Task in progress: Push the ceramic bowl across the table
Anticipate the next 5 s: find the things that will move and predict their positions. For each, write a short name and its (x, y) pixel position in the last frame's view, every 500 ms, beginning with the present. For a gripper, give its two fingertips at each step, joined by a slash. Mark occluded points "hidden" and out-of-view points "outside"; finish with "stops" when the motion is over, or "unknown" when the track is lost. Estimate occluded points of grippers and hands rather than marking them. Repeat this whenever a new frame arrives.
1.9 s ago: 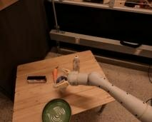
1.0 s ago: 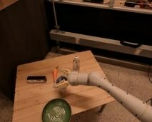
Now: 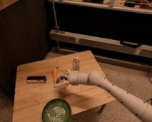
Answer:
green ceramic bowl: (57, 113) (57, 113) (57, 113) (57, 113) (57, 113) (57, 113) (57, 113) (57, 113) (57, 113) (57, 112) (56, 110)
robot's right gripper: (54, 84)/(60, 69) (49, 82)/(52, 62) (41, 83)/(38, 70) (50, 81)/(50, 79) (52, 87)/(52, 86) (49, 93)/(48, 92) (51, 94)/(51, 93) (54, 102)/(54, 100) (53, 103)/(53, 102) (51, 104)/(51, 103) (47, 102)/(47, 101)

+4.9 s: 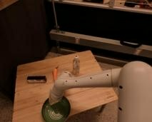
green ceramic bowl: (56, 110) (55, 108) (53, 107) (50, 104) (49, 102) (48, 99) (47, 97) (46, 96) (44, 94) (41, 92) (37, 90)
robot's right gripper: (49, 103)/(49, 102) (44, 103)/(44, 102) (44, 102)/(43, 101) (45, 97)/(44, 96) (44, 93)/(44, 92) (40, 92)/(40, 91) (39, 90)/(39, 89) (39, 89)/(38, 88) (37, 88)/(37, 87) (34, 87)/(34, 86) (30, 85)/(30, 84)

